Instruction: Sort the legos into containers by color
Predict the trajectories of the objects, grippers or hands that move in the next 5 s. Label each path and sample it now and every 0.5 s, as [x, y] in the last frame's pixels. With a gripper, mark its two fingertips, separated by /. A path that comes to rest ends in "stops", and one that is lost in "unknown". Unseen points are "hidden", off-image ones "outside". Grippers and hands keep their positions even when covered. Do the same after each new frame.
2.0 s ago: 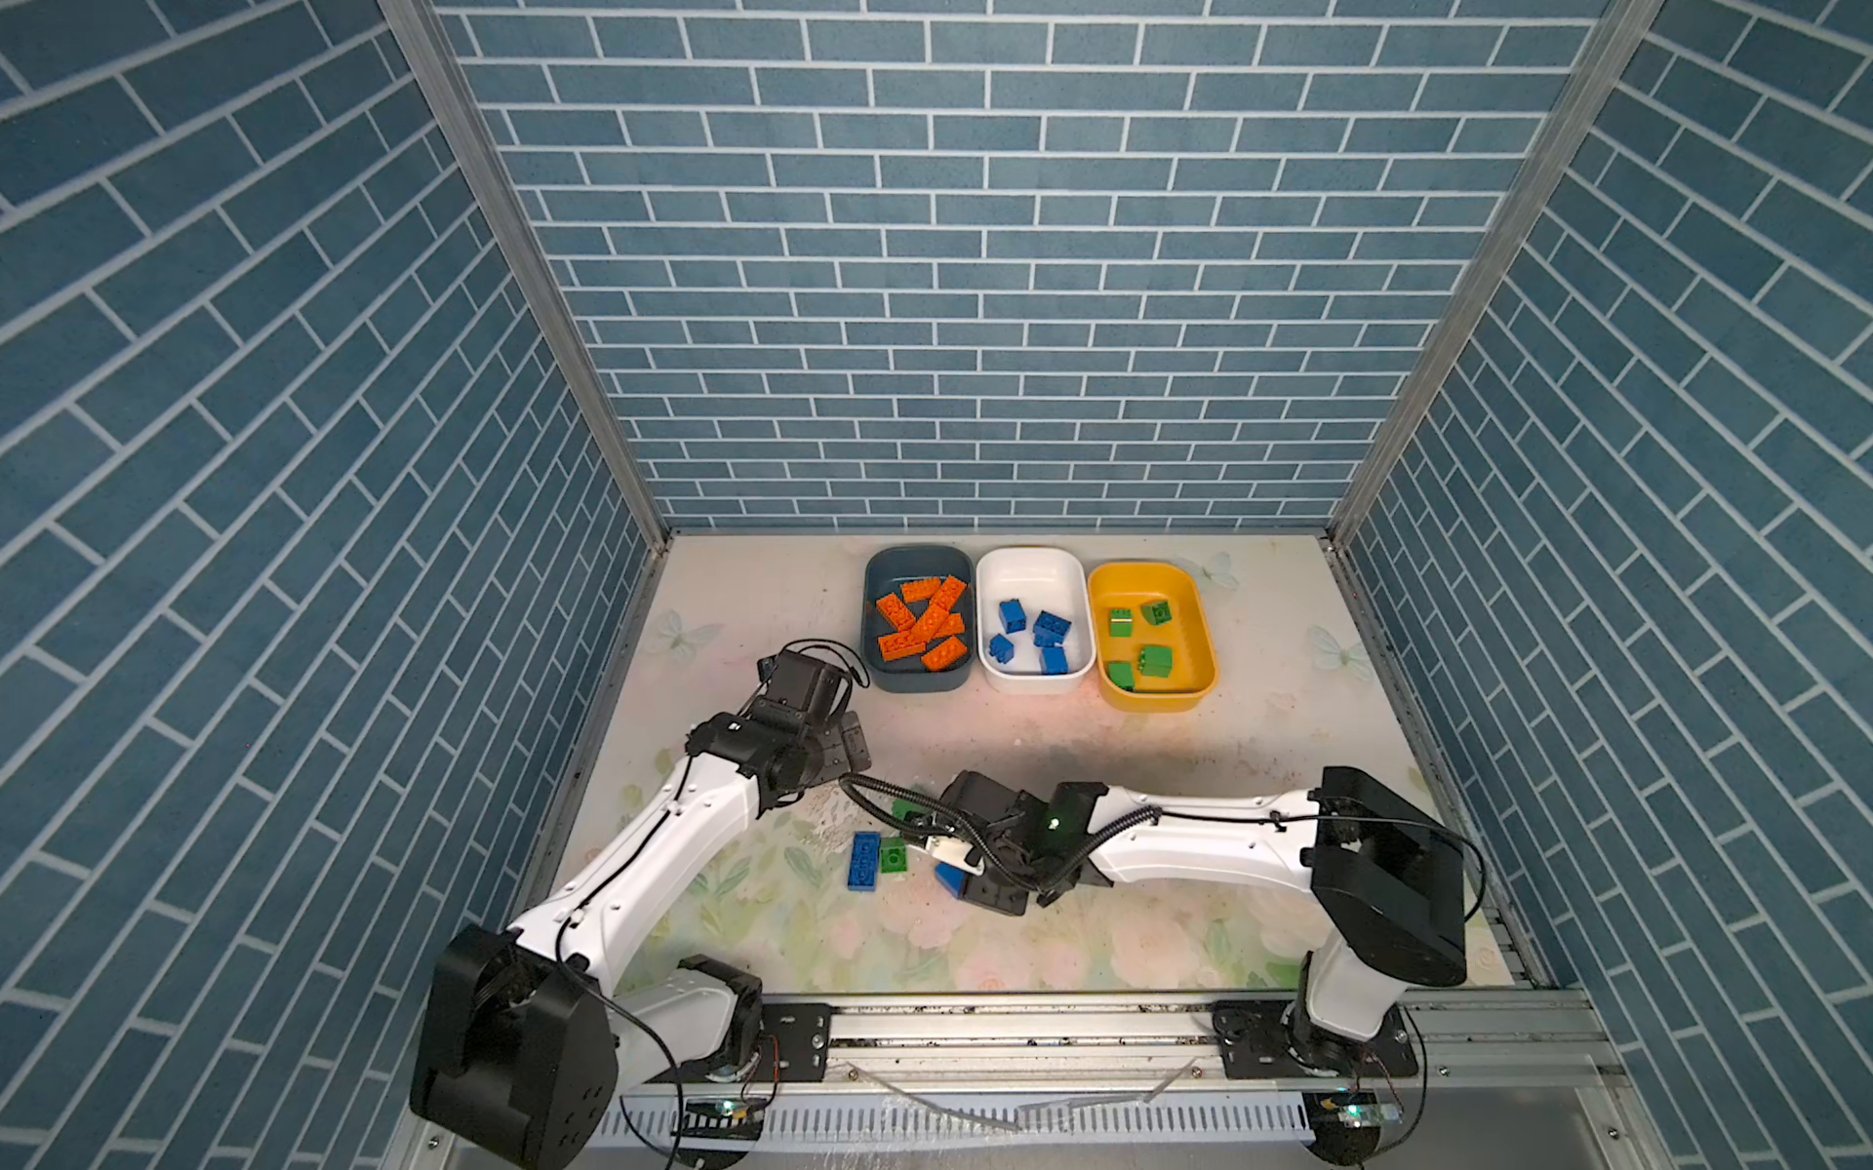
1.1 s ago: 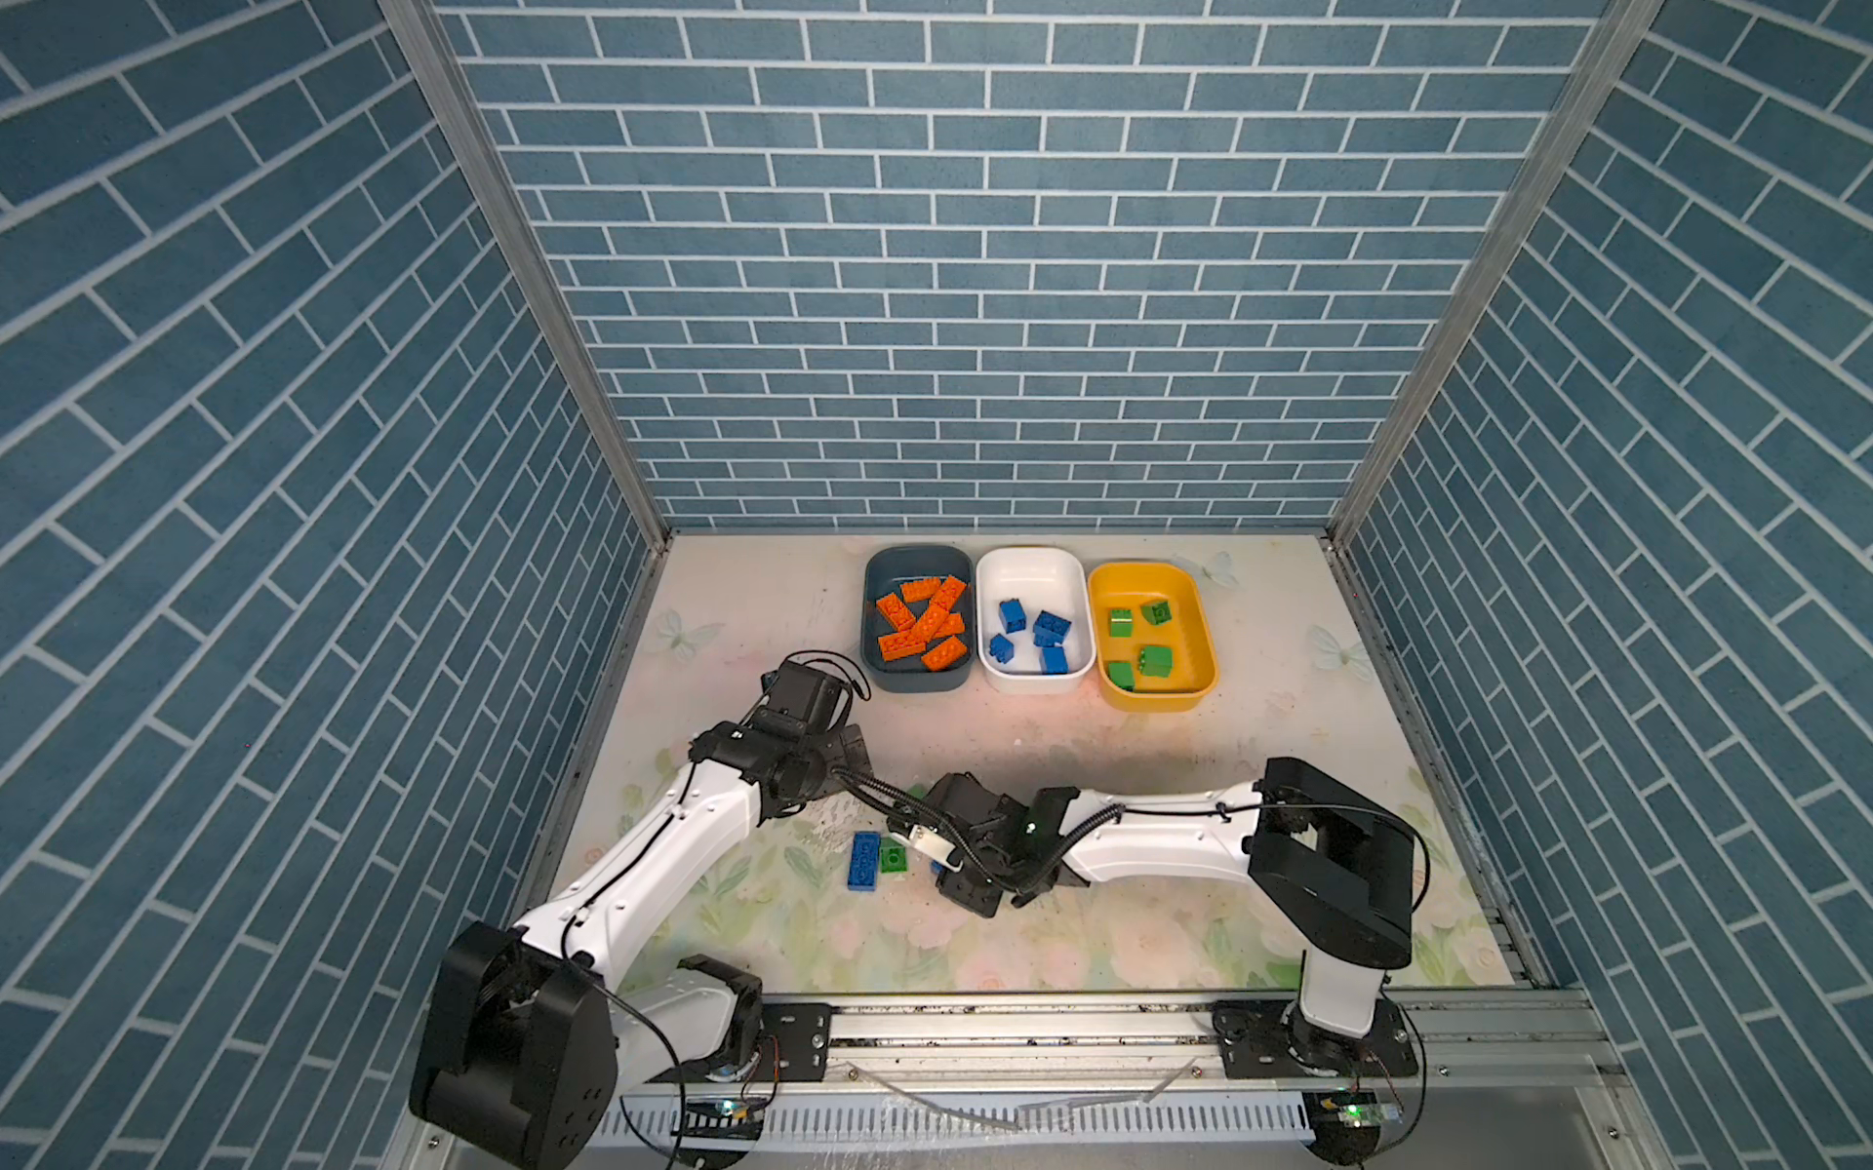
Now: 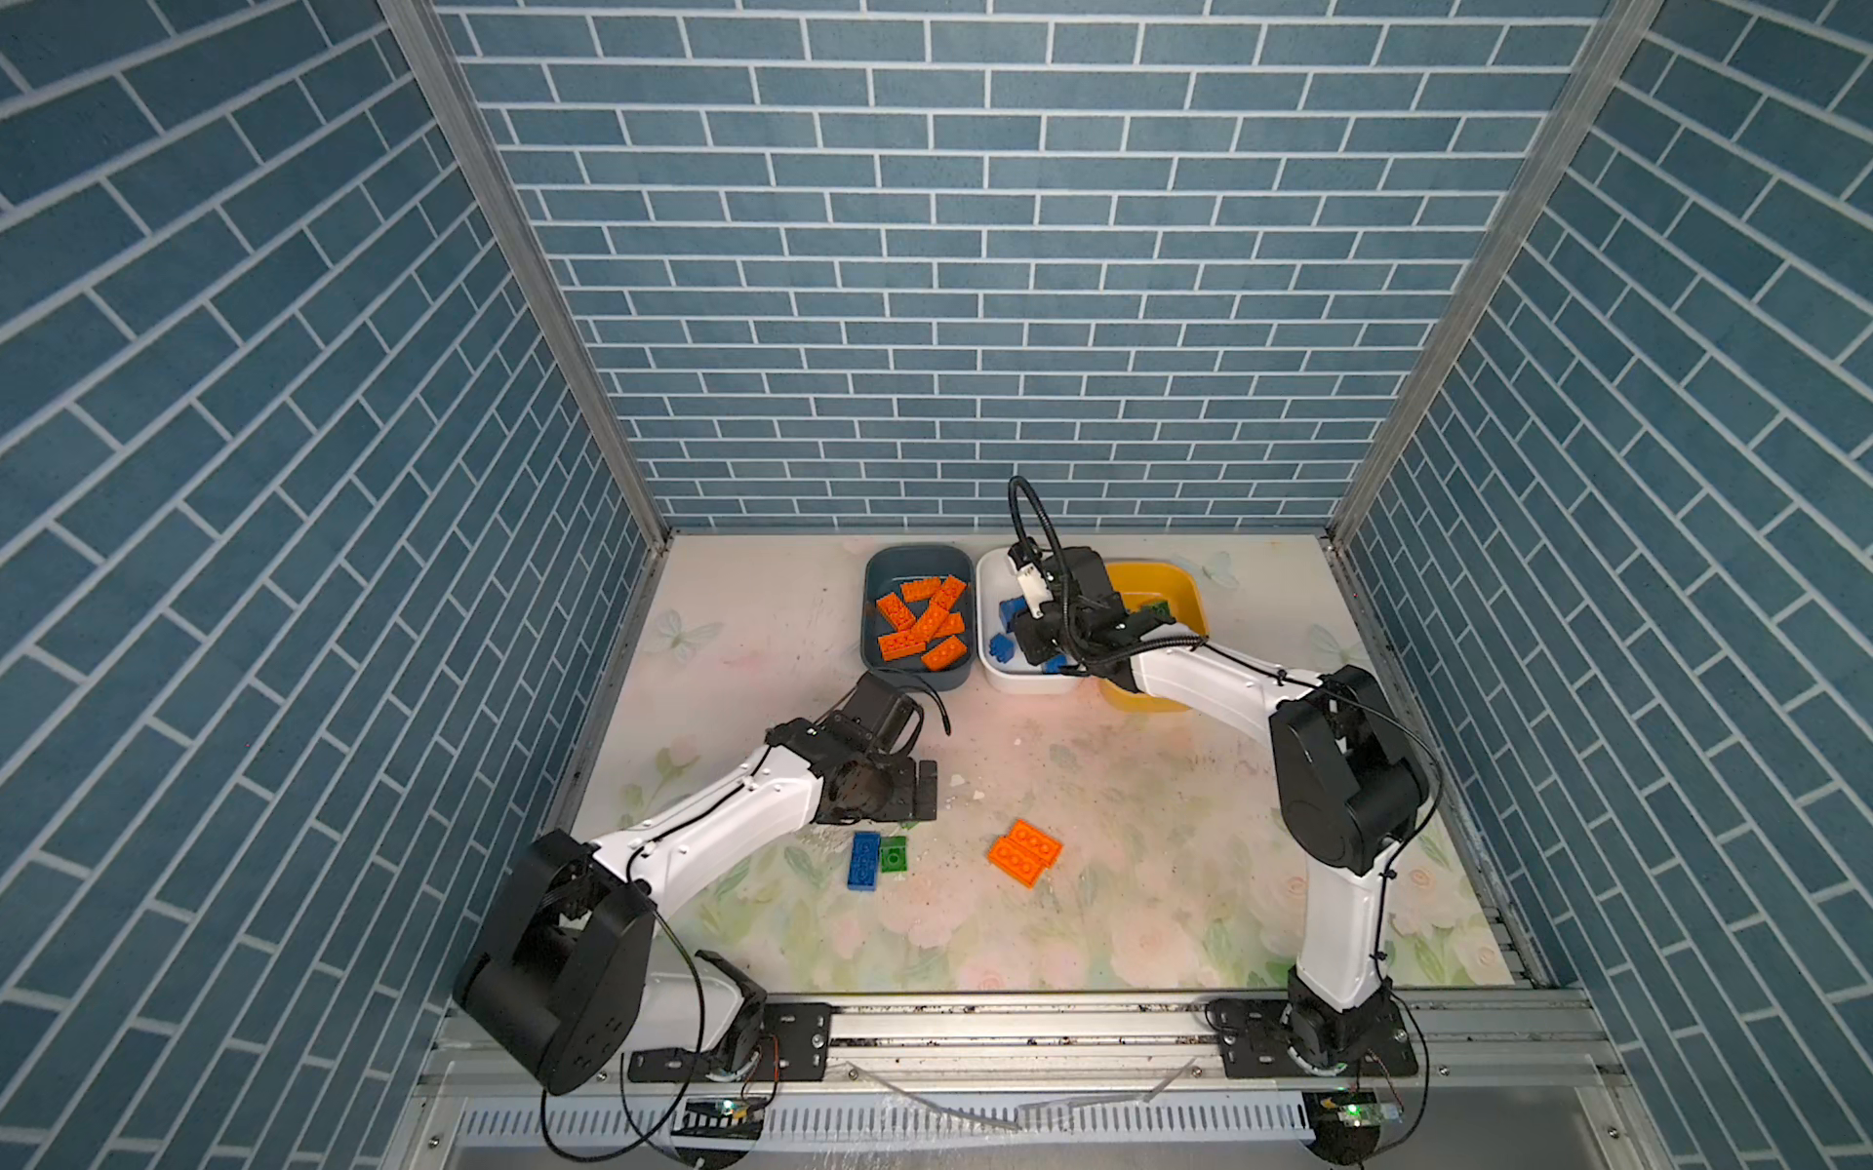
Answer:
rounded green lego piece: hidden hidden hidden [946, 787] [1037, 743] [1128, 699] [1165, 682] stops
orange lego brick: [1016, 860] [1016, 860] [1016, 860] [1016, 860] hidden hidden hidden hidden [916, 643] stops
robot's left gripper: [859, 803]/[931, 800] [816, 780]/[892, 765] [750, 837]/[824, 798] [750, 847]/[824, 808] [833, 798]/[911, 788] [984, 840]/[1050, 883] [998, 853]/[1044, 884] [941, 753]/[988, 767] [890, 614]/[936, 612] [922, 658]/[993, 669] [992, 807]/[1061, 840]
robot's right gripper: [1010, 622]/[1032, 610] [960, 718]/[985, 672] [918, 828]/[904, 772] [913, 837]/[903, 807] [1033, 660]/[1046, 641] [1146, 627]/[1198, 625] [1146, 612]/[1213, 616] [1156, 628]/[1224, 637] [1156, 625]/[1222, 635] [1162, 638]/[1229, 649] [1160, 642]/[1226, 654]

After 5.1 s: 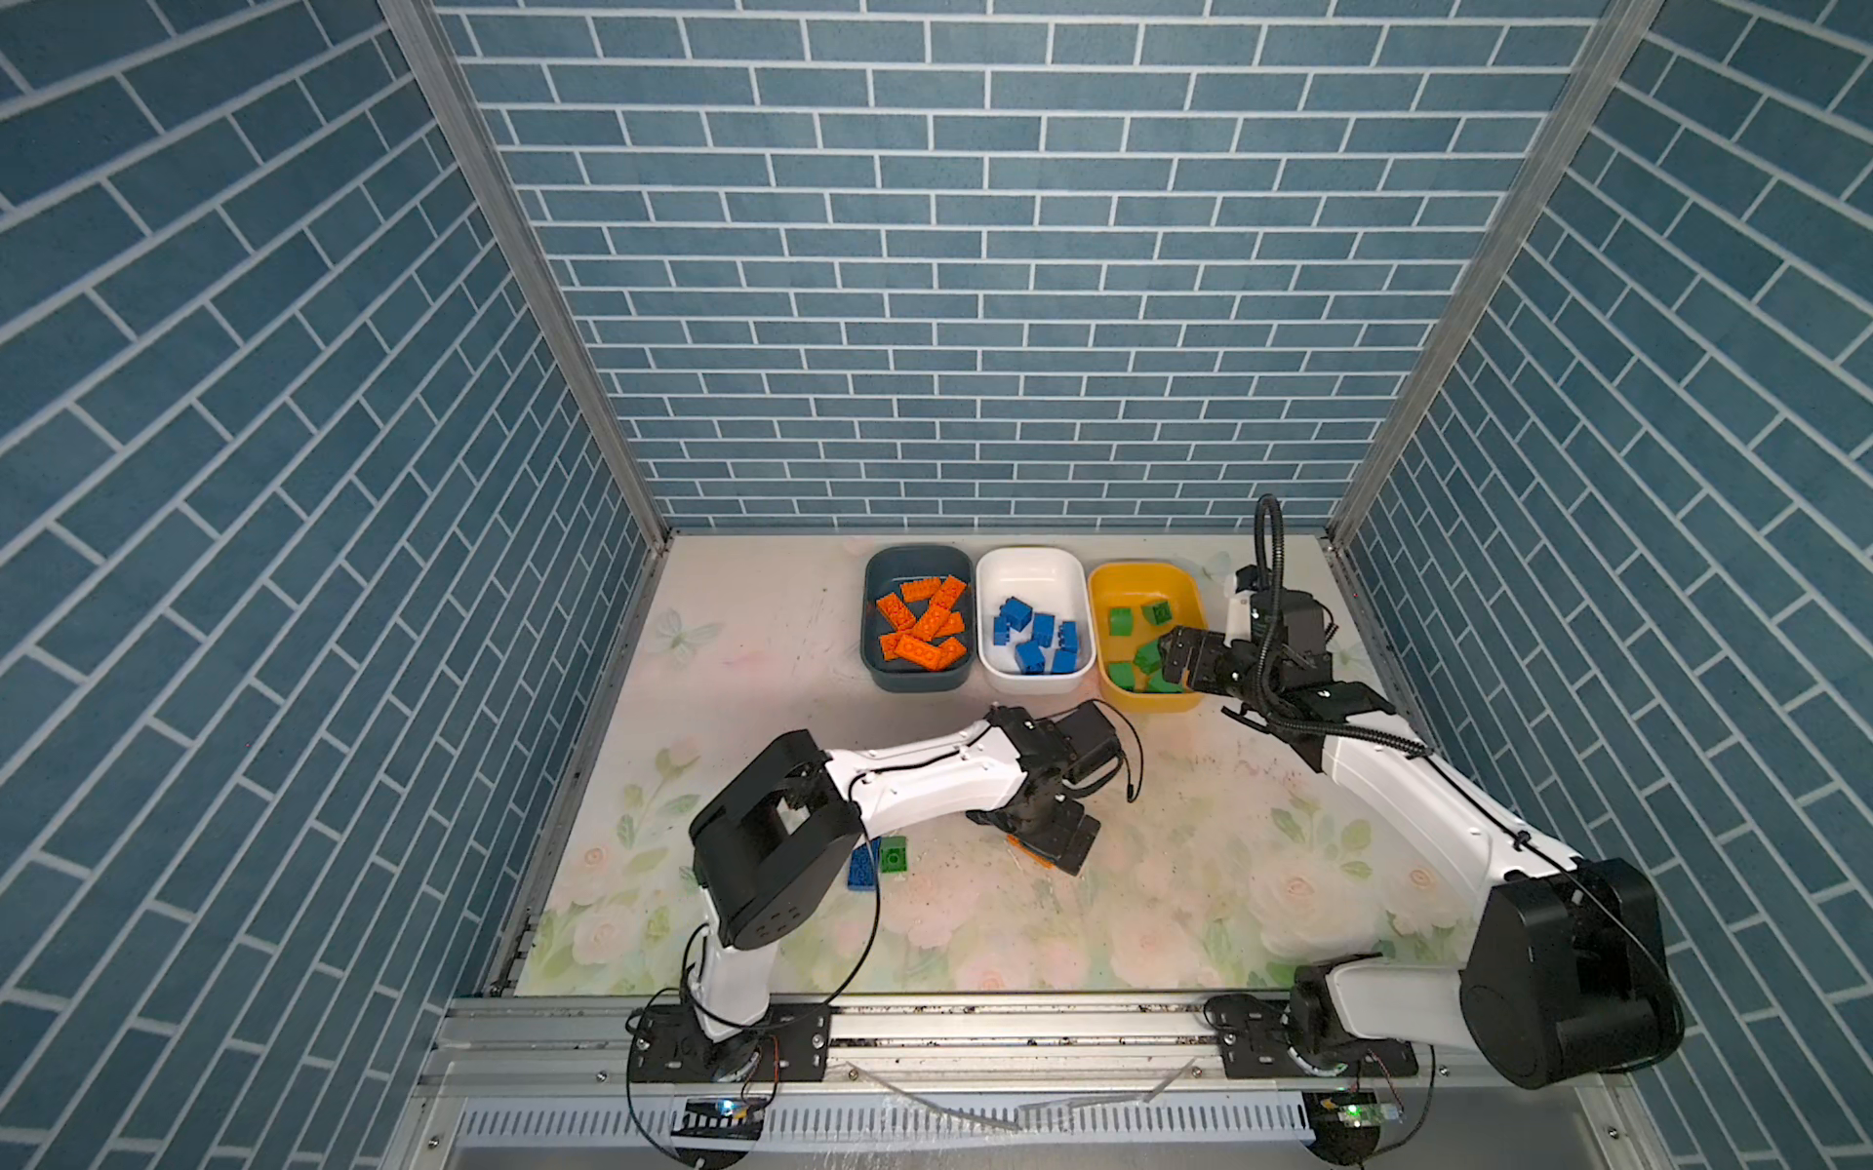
orange lego brick: [1033, 842] hidden hidden hidden hidden [931, 620] hidden [931, 620] stops
robot's left gripper: [1002, 821]/[1070, 856] [1004, 836]/[1070, 874] [1015, 835]/[1059, 860] [999, 822]/[1045, 841] [936, 639]/[983, 638] [902, 595]/[949, 585] [896, 624]/[960, 606] [780, 764]/[842, 723] [755, 814]/[818, 767] [748, 826]/[813, 779] [775, 796]/[847, 762]
robot's right gripper: [1160, 642]/[1226, 654] [1161, 645]/[1227, 657] [1162, 646]/[1228, 658] [1138, 646]/[1201, 654] [1120, 662]/[1183, 667] [1113, 677]/[1176, 673] [1012, 761]/[1058, 716] [906, 867]/[909, 798] [888, 884]/[877, 829] [887, 869]/[881, 837] [921, 837]/[919, 811]

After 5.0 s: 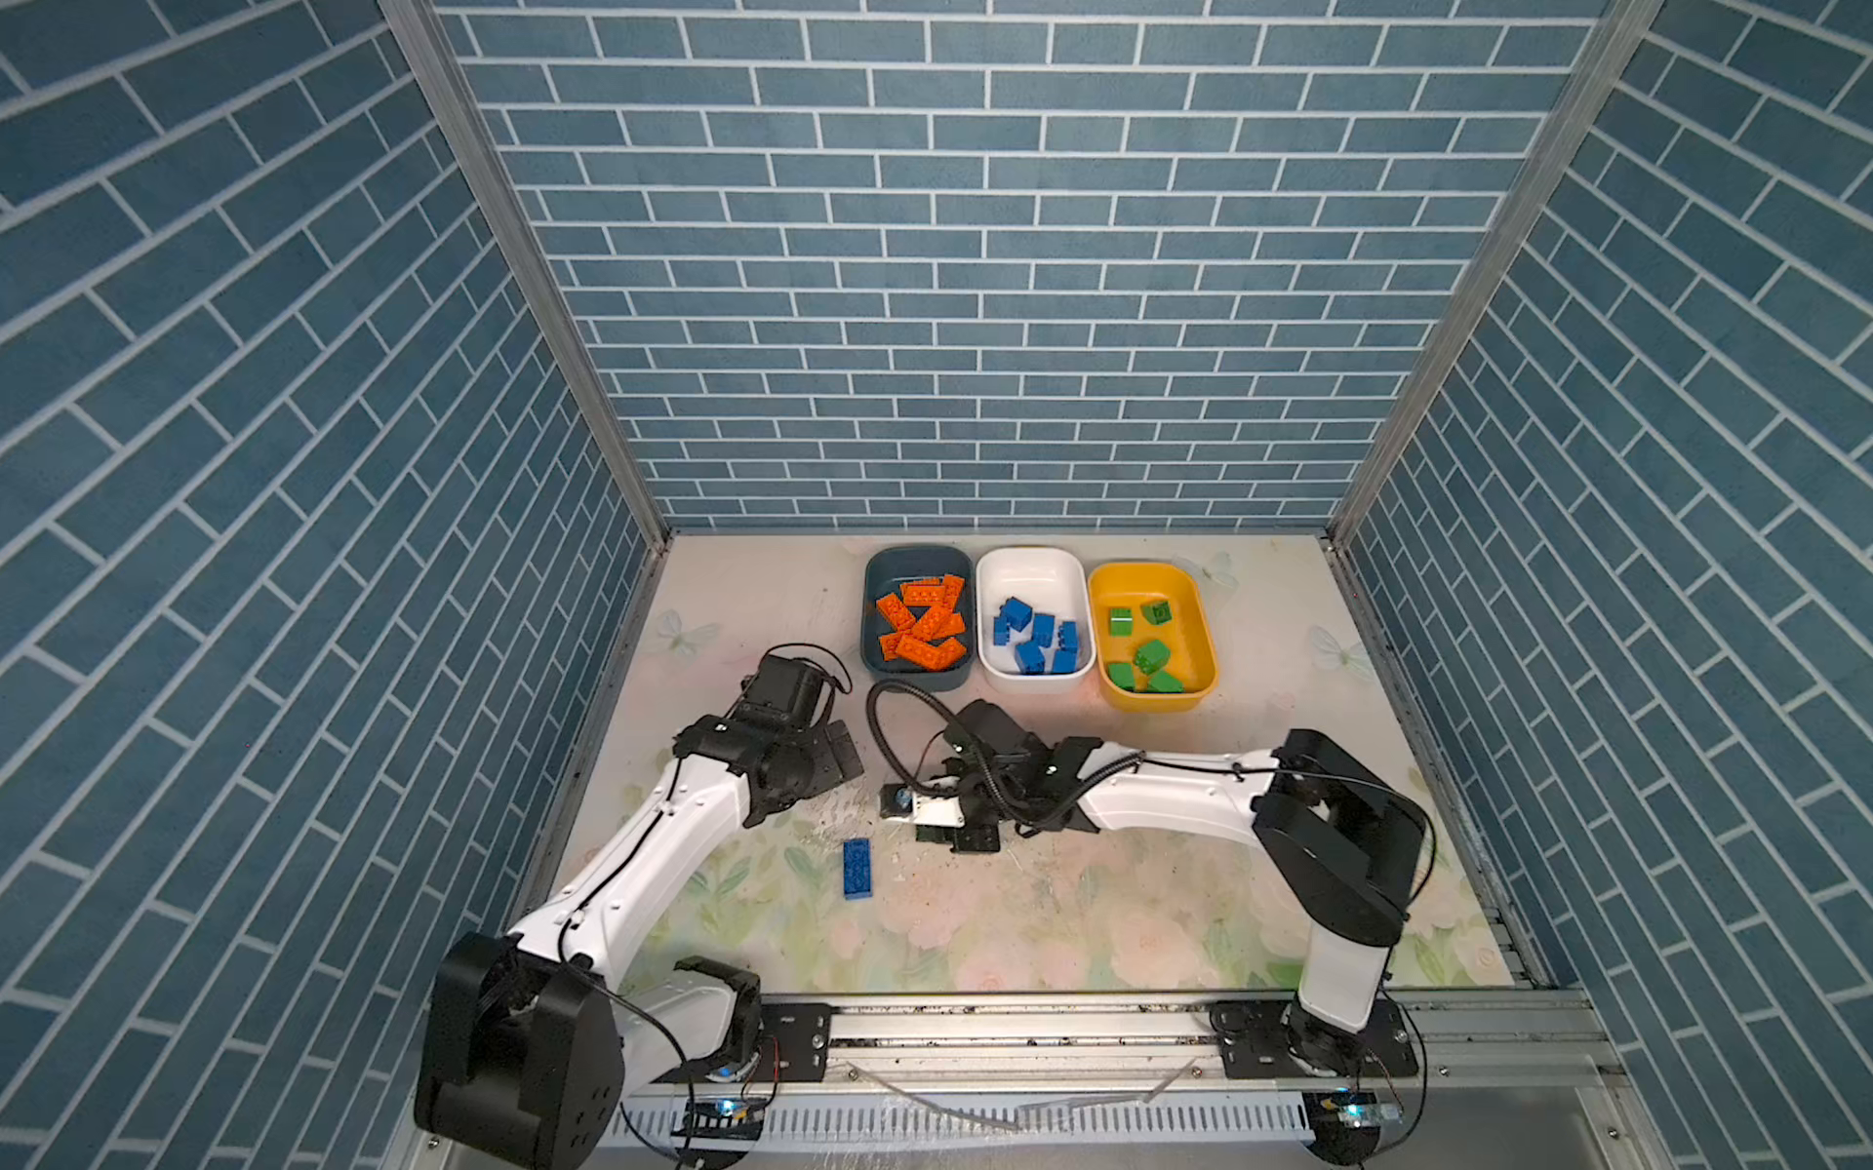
small green lego brick: hidden [1062, 687] hidden hidden [1112, 643] stops
long blue lego brick: [857, 866] [857, 866] [857, 866] [857, 866] hidden hidden [875, 853] [934, 758] hidden hidden hidden
robot's left gripper: [775, 796]/[846, 762] [908, 747]/[981, 756] [971, 750]/[1039, 777] [937, 760]/[1009, 782] [824, 871]/[897, 861] [839, 888]/[883, 878] [860, 866]/[885, 862] [909, 774]/[934, 770] [1019, 634]/[1043, 634] [1020, 593]/[1055, 584] [1024, 596]/[1083, 582]
robot's right gripper: [920, 837]/[919, 811] [1047, 697]/[1062, 680] [1134, 639]/[1154, 633] [1114, 620]/[1161, 614] [1141, 591]/[1208, 599] [1152, 598]/[1220, 608] [1164, 606]/[1231, 622] [1192, 599]/[1260, 621] [1209, 608]/[1279, 631] [1219, 621]/[1292, 643] [1211, 634]/[1286, 655]

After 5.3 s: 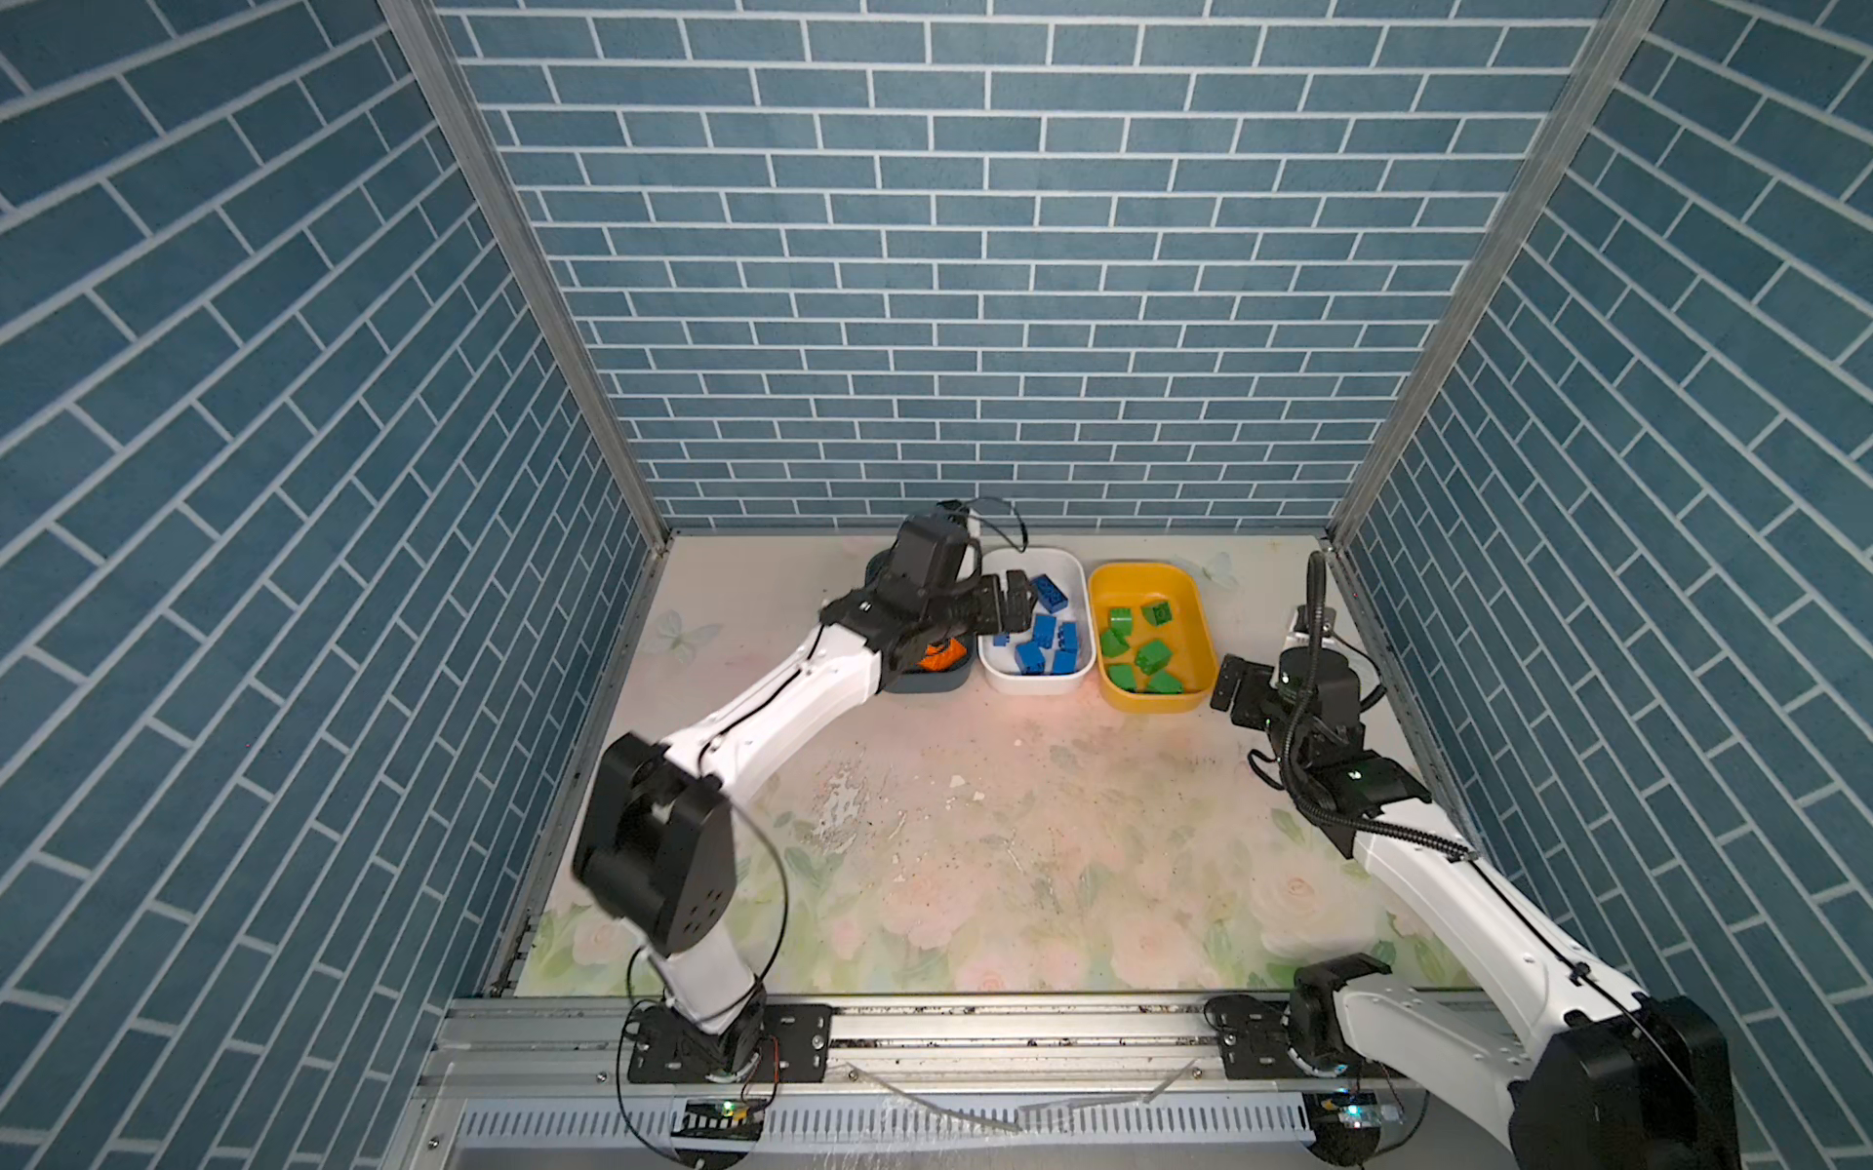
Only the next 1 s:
robot's left gripper: [968, 598]/[1034, 593] [722, 700]/[801, 673] [637, 755]/[714, 718]
robot's right gripper: [1230, 658]/[1310, 675] [1275, 682]/[1356, 700] [1247, 701]/[1318, 713]

